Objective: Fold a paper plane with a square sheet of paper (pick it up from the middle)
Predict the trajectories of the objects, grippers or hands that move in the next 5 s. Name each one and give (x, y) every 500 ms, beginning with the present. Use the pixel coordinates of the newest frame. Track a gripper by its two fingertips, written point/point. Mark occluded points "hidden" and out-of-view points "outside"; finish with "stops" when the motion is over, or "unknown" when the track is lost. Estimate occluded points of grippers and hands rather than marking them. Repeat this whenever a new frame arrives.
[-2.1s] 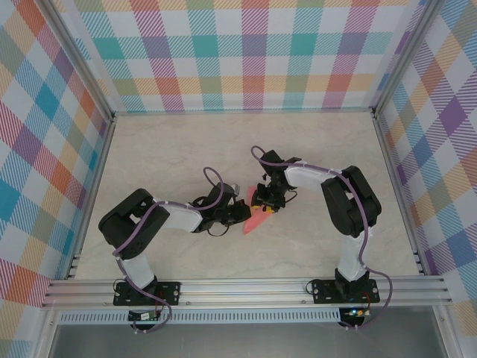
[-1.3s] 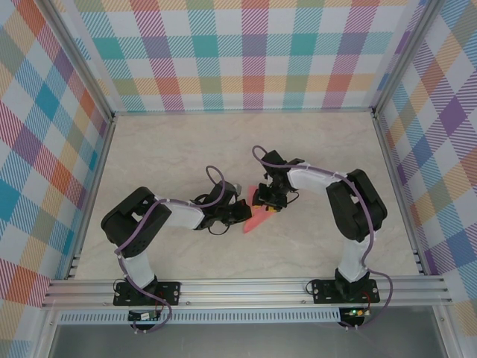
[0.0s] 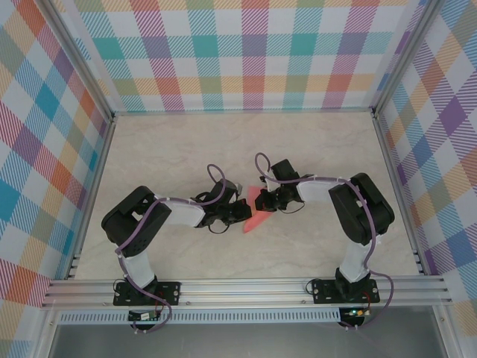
robot's left gripper: (250, 215)/(250, 215) (250, 215)/(250, 215) (251, 215)/(251, 215) (251, 215)/(251, 215) (251, 214)/(252, 213) (253, 219)/(257, 217) (254, 219)/(258, 217) (250, 223)/(254, 221) (249, 225)/(253, 223) (251, 225)/(254, 223) (249, 229)/(253, 227)
robot's right gripper: (255, 208)/(255, 208) (260, 196)/(260, 196) (275, 173)/(275, 173) (256, 200)/(256, 200) (257, 204)/(257, 204) stops

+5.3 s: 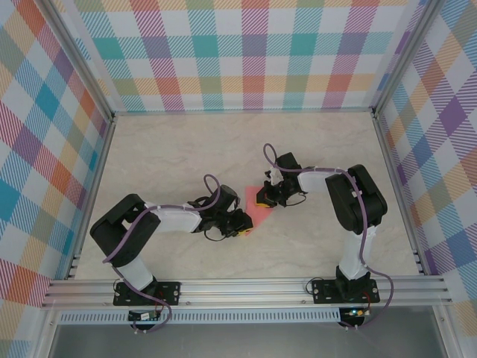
robot's left gripper: (249, 230)/(252, 228) (249, 230)/(253, 228) (248, 233)/(252, 231) (252, 225)/(256, 223) (255, 219)/(255, 219) (252, 222)/(252, 222) (251, 223)/(251, 223) (249, 225)/(249, 225) (249, 225)/(249, 225) (250, 221)/(250, 221) (246, 225)/(246, 225)

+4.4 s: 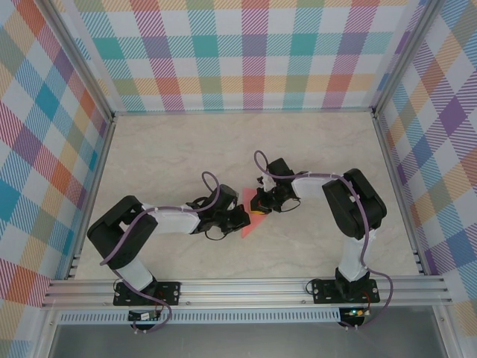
robot's left gripper: (249, 223)/(249, 223) (246, 225)/(246, 225) (246, 225)/(246, 225) (245, 225)/(245, 225) (245, 226)/(245, 226) (245, 226)/(245, 226) (245, 228)/(245, 228) (240, 235)/(240, 235) (240, 230)/(240, 230) (219, 214)/(234, 208) (219, 212)/(238, 204)
robot's right gripper: (250, 211)/(250, 211) (250, 211)/(250, 211) (247, 213)/(247, 213) (251, 207)/(251, 207) (266, 179)/(266, 179) (250, 210)/(250, 210) (251, 212)/(251, 212) (251, 212)/(251, 212) (250, 211)/(250, 211) (251, 194)/(260, 198) (252, 203)/(260, 206)

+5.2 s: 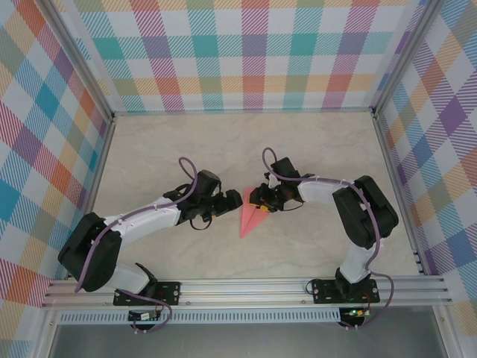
pink folded paper: (254, 208) (253, 207) (251, 187) (247, 174) (247, 172) (243, 172) (228, 181) (232, 198) (236, 197) (238, 198) (243, 201)
robot's left gripper: (219, 211)/(238, 202) (218, 213)/(237, 203) (220, 210)/(238, 197) (240, 191)/(248, 177) (245, 180)/(248, 174) (243, 182)/(244, 181) (217, 181)/(220, 181) (227, 197)/(242, 199) (214, 184)/(236, 176) (191, 201)/(210, 187) (196, 202)/(213, 189)
robot's right gripper: (250, 203)/(257, 207) (245, 204)/(250, 206) (248, 188)/(249, 188) (244, 168)/(244, 169) (245, 167)/(245, 168) (250, 168)/(254, 176) (270, 172)/(288, 183) (278, 184)/(298, 194) (259, 198)/(274, 201) (223, 202)/(234, 203) (235, 207)/(245, 206)

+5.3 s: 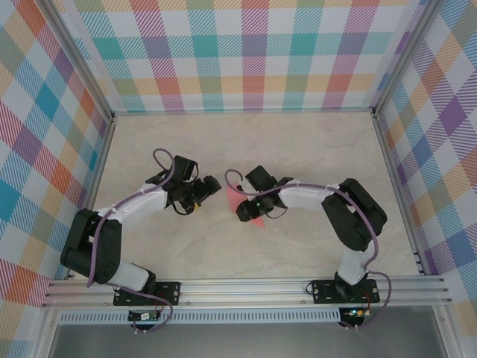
pink folded paper: (245, 203) (244, 205) (247, 205) (251, 203) (252, 203) (252, 204) (254, 203) (255, 203) (255, 203) (254, 204) (252, 206)
robot's left gripper: (200, 203)/(217, 190) (206, 210)/(222, 196) (215, 210)/(229, 197) (228, 214)/(237, 206) (235, 215)/(241, 210) (241, 210)/(245, 206) (248, 206)/(248, 206) (251, 204)/(251, 204) (251, 205)/(251, 205) (250, 205)/(250, 205) (239, 198)/(244, 192)
robot's right gripper: (240, 216)/(248, 212) (239, 210)/(249, 208) (245, 215)/(254, 214) (251, 209)/(259, 212) (255, 207)/(262, 211) (256, 206)/(262, 211) (257, 204)/(266, 207) (255, 216)/(268, 208) (255, 218)/(263, 209) (254, 213)/(261, 206) (256, 211)/(256, 210)

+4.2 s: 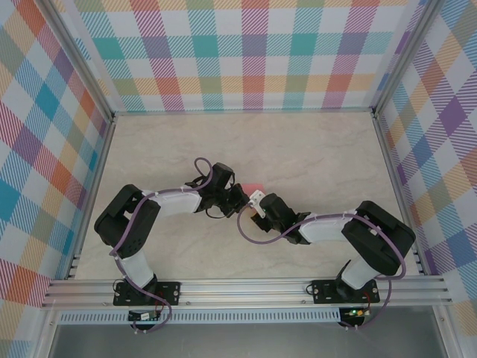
robot's left gripper: (250, 205)/(250, 205) (250, 205)/(250, 205) (224, 191)/(231, 181) (227, 206)/(230, 202) (240, 213)/(242, 211) (244, 210)/(246, 208) (246, 209)/(247, 208) (247, 208)/(248, 207) (247, 212)/(248, 210) stops
robot's right gripper: (255, 214)/(262, 206) (256, 211)/(259, 208) (254, 211)/(254, 211) (248, 218)/(249, 217) (247, 219)/(249, 218) (248, 219)/(252, 218) (250, 219)/(252, 219) (249, 219)/(251, 219) (248, 219)/(250, 219) (249, 221)/(254, 221) (253, 224)/(256, 224)

